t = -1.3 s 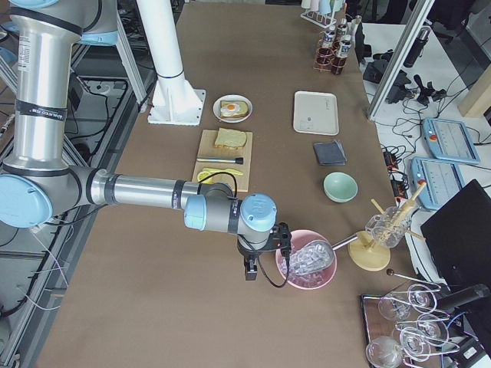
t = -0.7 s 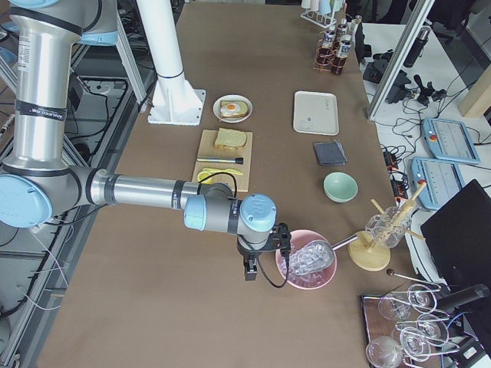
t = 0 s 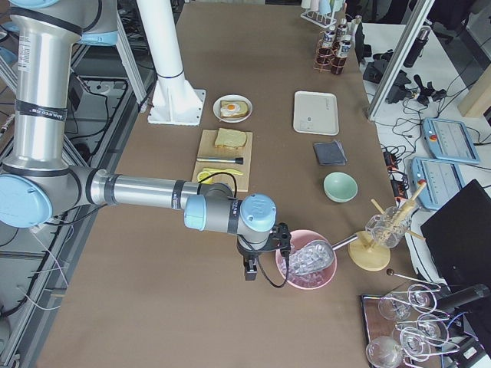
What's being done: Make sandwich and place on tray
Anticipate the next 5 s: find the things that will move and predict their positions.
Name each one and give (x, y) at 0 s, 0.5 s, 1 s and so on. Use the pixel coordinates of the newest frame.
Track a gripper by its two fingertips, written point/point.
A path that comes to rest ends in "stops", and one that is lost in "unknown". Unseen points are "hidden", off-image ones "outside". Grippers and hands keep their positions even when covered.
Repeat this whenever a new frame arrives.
robot's left gripper: outside outside outside outside outside outside outside outside (294, 4)/(290, 7) (286, 32)/(285, 35) (279, 55)/(279, 58)
robot's right gripper: (246, 246)/(248, 273) (246, 245)/(248, 272) (246, 241)/(248, 268) (247, 242)/(248, 269) (251, 241)/(247, 268) (262, 232)/(262, 259) (268, 217)/(270, 243) (268, 193)/(273, 217) (274, 166)/(280, 187) (269, 144)/(271, 163) (251, 131)/(249, 148)

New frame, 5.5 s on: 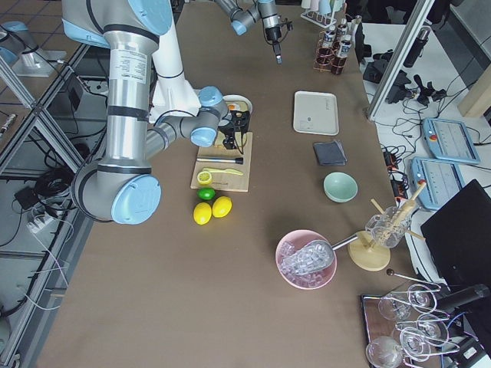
plain bread slice: (231, 139) (231, 139) (231, 139) (231, 139) (231, 138) (232, 136) (234, 127) (235, 115) (232, 99) stops
robot's right gripper: (235, 133)/(232, 148) (225, 137)/(222, 147) (220, 139)/(218, 148) (219, 140)/(217, 149) (218, 141)/(217, 147) (218, 142)/(218, 143) (222, 129)/(222, 130) (221, 117)/(221, 118) (221, 101)/(221, 102) (223, 101)/(223, 102) (223, 104)/(223, 105)

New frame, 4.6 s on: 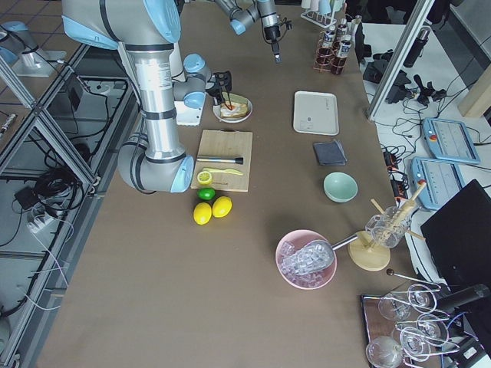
robot's left gripper: (277, 59)/(277, 61) (276, 59)/(276, 62) (276, 60)/(276, 62) (273, 62)/(273, 65) (265, 70)/(265, 72) (251, 81)/(251, 84) (242, 88)/(242, 91) (234, 93)/(233, 96) stops
robot's right gripper: (223, 102)/(223, 102) (223, 105)/(223, 106) (223, 104)/(223, 108) (243, 100)/(242, 115) (271, 112)/(272, 128) (290, 134)/(294, 153) (290, 160)/(296, 181) (290, 164)/(296, 186) stops

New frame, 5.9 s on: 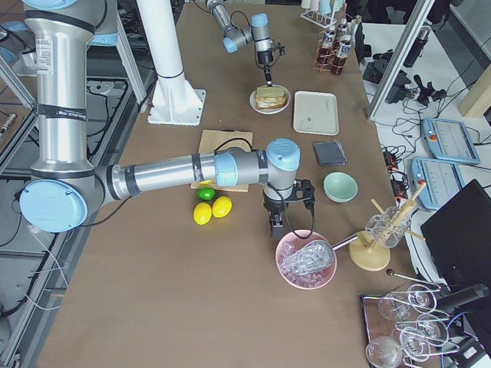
plain bread slice: (270, 94) (286, 98) (303, 102) (318, 107) stops
white plate with egg toast: (270, 100) (286, 104) (303, 107) (318, 111) stops
robot's left gripper: (267, 87)/(267, 87) (298, 87)/(298, 87) (315, 89)/(315, 90) (315, 91)/(316, 94) (315, 83)/(317, 89) (310, 57)/(311, 63) (298, 26)/(297, 34) (288, 5)/(285, 12) outside outside outside
robot's right gripper: (271, 209)/(275, 233) (257, 242)/(253, 268) (250, 253)/(243, 279) (248, 257)/(240, 283) (247, 258)/(239, 285) (253, 255)/(246, 282) (259, 251)/(255, 278) (261, 246)/(257, 273) stops

